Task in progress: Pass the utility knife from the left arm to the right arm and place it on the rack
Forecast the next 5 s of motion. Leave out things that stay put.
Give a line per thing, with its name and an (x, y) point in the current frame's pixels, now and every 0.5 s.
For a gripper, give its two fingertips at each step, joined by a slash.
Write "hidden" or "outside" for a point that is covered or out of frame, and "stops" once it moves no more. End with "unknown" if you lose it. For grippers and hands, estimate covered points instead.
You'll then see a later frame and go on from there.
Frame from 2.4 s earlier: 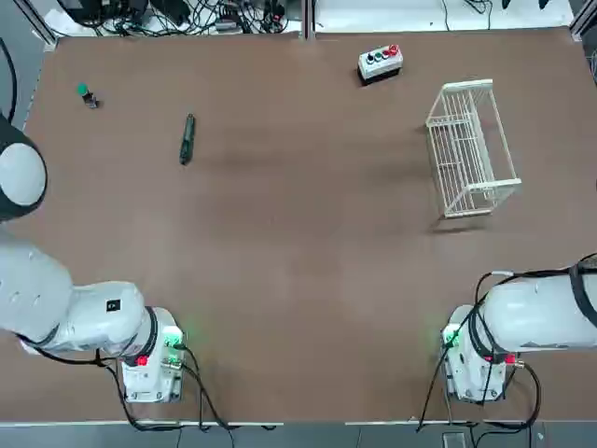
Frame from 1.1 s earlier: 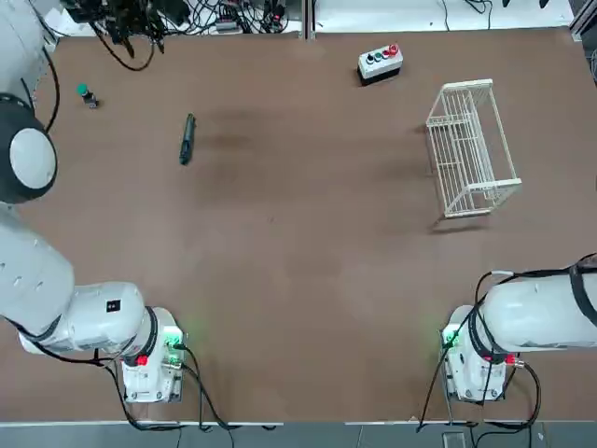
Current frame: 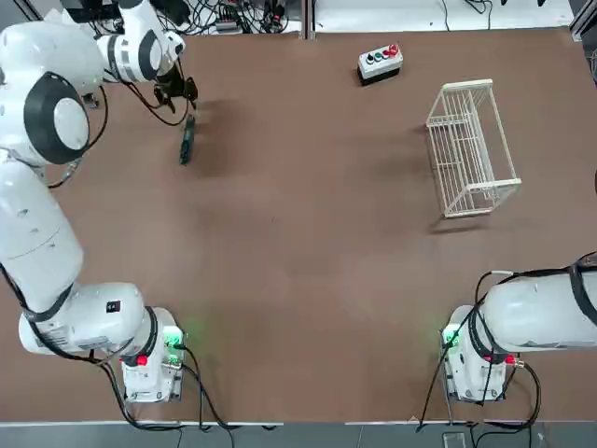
dark green utility knife: (188, 139) (188, 139) (188, 139) (188, 139) (187, 134) (187, 128) (187, 123) (219, 98) (251, 73) (284, 49) (296, 57)
left gripper: (173, 112)/(195, 109) (177, 120)/(195, 117) (180, 128)/(195, 125) (183, 136)/(195, 133) (183, 131)/(194, 128) (182, 125)/(192, 123) (182, 119)/(191, 118) (213, 98)/(221, 94) (243, 77)/(250, 70) (274, 56)/(280, 46) (286, 65)/(291, 54)
right gripper: (503, 5)/(540, 6) (502, 7)/(540, 7) (502, 8)/(539, 9) (502, 10)/(539, 11) (495, 12)/(532, 12) (488, 15)/(524, 13) (480, 17)/(517, 14) (460, 24)/(489, 12) (439, 32)/(462, 10) (418, 39)/(435, 7) (381, 57)/(395, 23)

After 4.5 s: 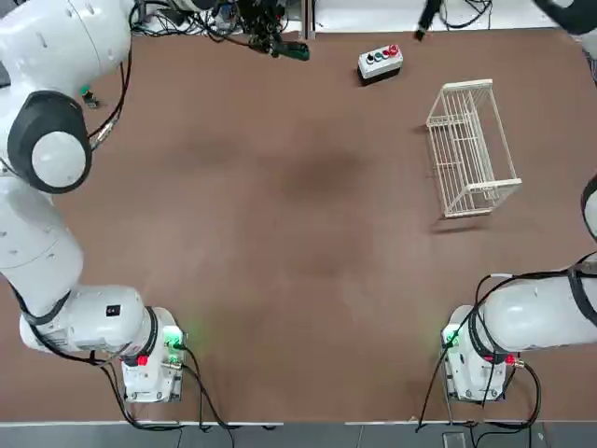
dark green utility knife: (284, 49) (296, 57) (309, 66) (315, 71) (313, 70) (311, 69) (311, 69) (312, 68) (312, 67) (312, 65) (313, 60)
left gripper: (274, 56)/(280, 46) (286, 65)/(291, 54) (297, 74)/(302, 62) (303, 79)/(308, 67) (302, 79)/(306, 66) (300, 79)/(305, 65) (300, 79)/(304, 64) (300, 78)/(305, 63) (300, 77)/(305, 62) (301, 76)/(306, 60) (301, 74)/(308, 56)
right gripper: (418, 39)/(435, 7) (381, 57)/(395, 23) (343, 75)/(356, 39) (320, 87)/(331, 50) (319, 91)/(329, 54) (317, 95)/(326, 57) (317, 98)/(326, 59) (317, 99)/(326, 60) (319, 93)/(326, 61) stops

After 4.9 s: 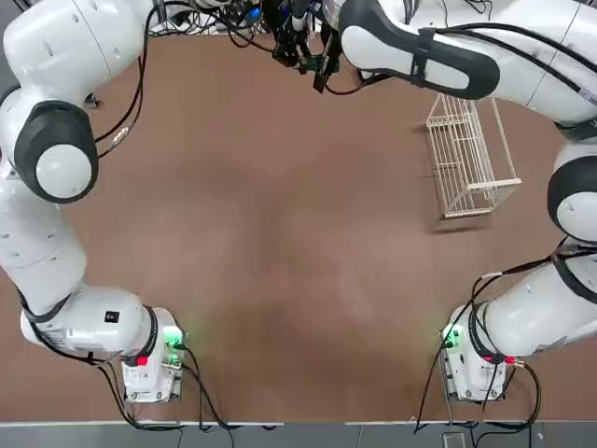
dark green utility knife: (312, 62) (314, 55) (321, 47) (358, 22) (402, 16) (445, 39) (470, 83) (473, 106) (472, 111) stops
left gripper: (301, 74)/(307, 58) (297, 76)/(310, 50) (287, 66)/(302, 31) (256, 50)/(272, 14) (191, 27)/(213, 5) (135, 16)/(165, 8) (104, 21)/(138, 15) (91, 28)/(126, 21) stops
right gripper: (319, 91)/(327, 58) (320, 85)/(329, 53) (323, 77)/(333, 45) (354, 49)/(366, 21) (395, 41)/(407, 17) (435, 56)/(449, 44) (462, 94)/(475, 91) (464, 117)/(478, 116) (463, 122)/(477, 121) (462, 125)/(476, 124) (462, 127)/(476, 125)

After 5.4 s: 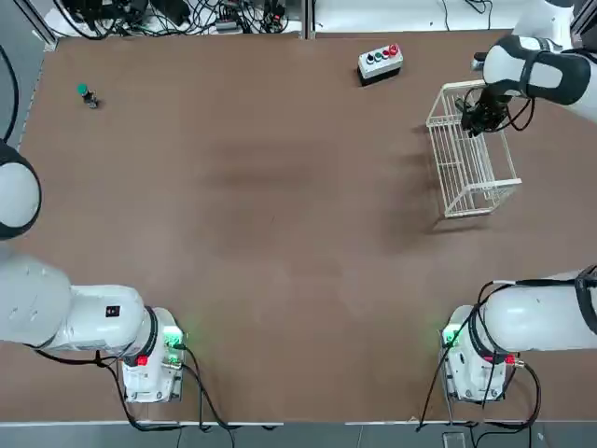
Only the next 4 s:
right gripper: (464, 129)/(476, 127) (463, 133)/(475, 130) (462, 136)/(476, 133) (458, 139)/(482, 138) (470, 109)/(497, 107) (485, 70)/(514, 67) (498, 35)/(529, 32) (511, 12)/(547, 9) (513, 4)/(550, 1)

